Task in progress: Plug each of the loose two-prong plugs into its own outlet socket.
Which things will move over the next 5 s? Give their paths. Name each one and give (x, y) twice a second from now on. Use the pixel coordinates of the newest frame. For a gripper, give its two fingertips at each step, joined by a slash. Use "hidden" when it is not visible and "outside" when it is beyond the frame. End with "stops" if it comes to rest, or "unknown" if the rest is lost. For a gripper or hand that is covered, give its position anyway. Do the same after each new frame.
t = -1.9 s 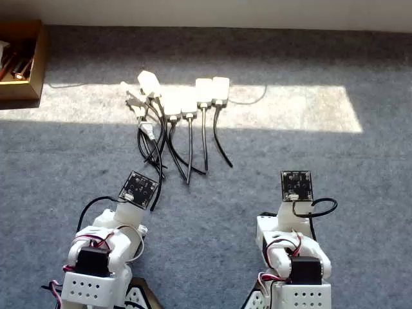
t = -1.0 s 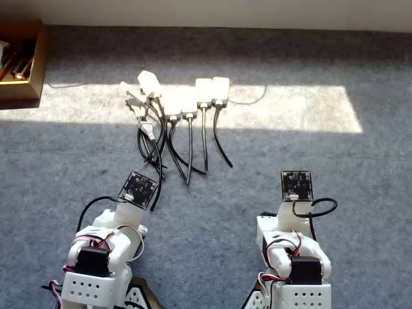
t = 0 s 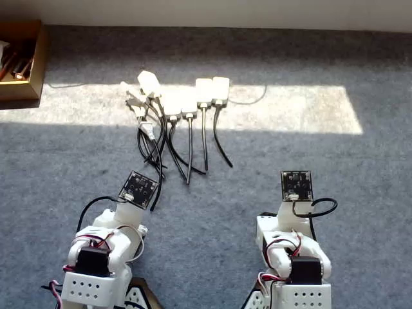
left gripper: (117, 223)/(124, 226) (124, 223)/(132, 227) (134, 221)/(142, 226) (114, 201)/(123, 206) (72, 172)/(83, 174) (56, 160)/(68, 161) (55, 160)/(71, 161) (55, 161)/(75, 161) (43, 164)/(62, 162) (32, 166)/(48, 163) (21, 169)/(35, 164)
right gripper: (276, 218)/(285, 218) (268, 217)/(278, 216) (255, 209)/(265, 207) (269, 195)/(279, 194) (303, 180)/(312, 182) (308, 165)/(318, 167) (295, 150)/(307, 150) (282, 135)/(295, 133) (247, 136)/(261, 132) (213, 137)/(227, 131) (178, 138)/(192, 130)

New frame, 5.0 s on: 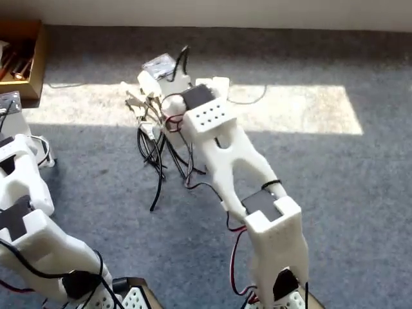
white outlet socket with black cord: (220, 94) (220, 94) (220, 94) hidden (219, 177) (216, 182) (212, 172) (198, 183) (195, 205) (198, 214) (196, 219)
left gripper: (21, 169)/(35, 164) (21, 169)/(35, 164) (21, 169)/(35, 164) (21, 169)/(35, 164) (21, 169)/(35, 164) (21, 168)/(36, 164) (23, 167)/(38, 163) (25, 166)/(39, 163) (24, 167)/(40, 165) (53, 168)/(70, 169) (101, 168)/(121, 175)
right gripper: (178, 138)/(192, 130) (196, 148)/(212, 141) (216, 158)/(229, 153) (230, 180)/(236, 175) (232, 230)/(237, 223) (242, 240)/(246, 234) (239, 226)/(244, 221) (216, 237)/(220, 230) (218, 256)/(222, 247) (247, 249)/(255, 240) (277, 231)/(289, 227)

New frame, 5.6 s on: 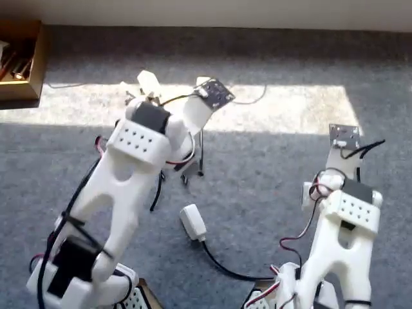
white outlet socket with black cord: (195, 225) (198, 223) (199, 223) (199, 223) (199, 223) (198, 224) (201, 227) hidden hidden hidden (180, 227)
left gripper: (160, 169)/(182, 183) (165, 208)/(187, 223) (170, 205)/(195, 221) (175, 210)/(204, 216) (180, 226)/(207, 229) (182, 227)/(204, 229) (183, 228)/(200, 232) (170, 214)/(179, 224) (157, 200)/(157, 216) (167, 216)/(164, 234) (177, 223)/(178, 241)
right gripper: (313, 209)/(331, 212) (302, 227)/(320, 227) (294, 234)/(313, 233) (293, 234)/(311, 233) (290, 235)/(309, 233) (286, 236)/(305, 234) stops

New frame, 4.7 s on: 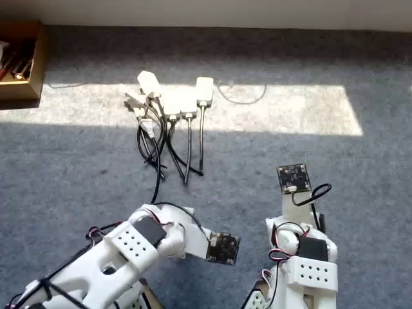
white outlet socket with black cord: hidden (180, 227) hidden hidden (185, 216) (185, 216) (185, 216) (185, 216) (185, 216) (185, 216) hidden
left gripper: (177, 230)/(174, 248) (177, 219)/(180, 237) (176, 216)/(177, 234) (179, 207)/(181, 230) (150, 187)/(161, 206) (114, 160)/(133, 171) (105, 126)/(125, 129) (115, 113)/(130, 113) (126, 115)/(134, 113) (164, 102)/(172, 106) (200, 173)/(206, 180)
right gripper: (286, 236)/(305, 234) (286, 236)/(305, 234) (286, 236)/(305, 234) (286, 236)/(305, 234) (285, 237)/(304, 235) (285, 238)/(304, 236) (285, 238)/(304, 236) (285, 238)/(304, 236) (285, 238)/(304, 236) (285, 238)/(304, 236) (296, 242)/(315, 242)

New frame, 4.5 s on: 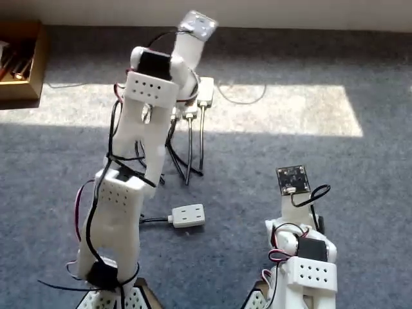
white outlet socket with black cord: (185, 216) hidden hidden (185, 216) (185, 216) hidden hidden hidden hidden hidden (196, 211)
white two-prong plug with black cord: hidden hidden hidden (234, 236) (234, 236) (234, 236) hidden hidden hidden (273, 196) hidden
left gripper: (164, 102)/(172, 106) (200, 173)/(206, 180) (226, 216)/(233, 226) (194, 156)/(208, 168) (121, 168)/(140, 180) (176, 226)/(183, 245) (186, 239)/(190, 254) (187, 244)/(190, 255) (199, 240)/(202, 247) (227, 221)/(230, 230) (225, 201)/(232, 213)
right gripper: (285, 238)/(304, 236) (296, 242)/(315, 242) (304, 246)/(323, 247) (303, 245)/(322, 245) (298, 235)/(317, 229) (306, 237)/(324, 238) (307, 238)/(325, 241) (306, 239)/(324, 242) (303, 240)/(321, 242) (299, 241)/(317, 243) (298, 242)/(316, 243)

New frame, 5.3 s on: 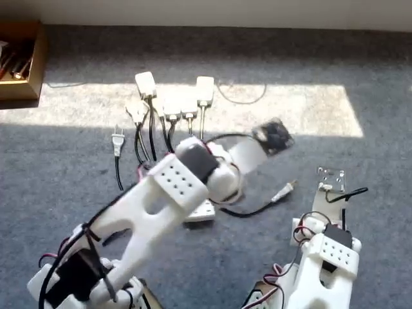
left gripper: (201, 188)/(212, 203) (159, 187)/(172, 196) (117, 186)/(132, 190) (93, 186)/(109, 186) (94, 188)/(111, 188) (95, 188)/(111, 188) (95, 188)/(112, 188) stops
right gripper: (297, 242)/(315, 243) (288, 222)/(304, 227) (278, 203)/(293, 211) (275, 190)/(288, 202) (276, 190)/(287, 203) (273, 192)/(283, 203) (274, 194)/(282, 202) (275, 194)/(283, 202) (276, 192)/(284, 200) stops

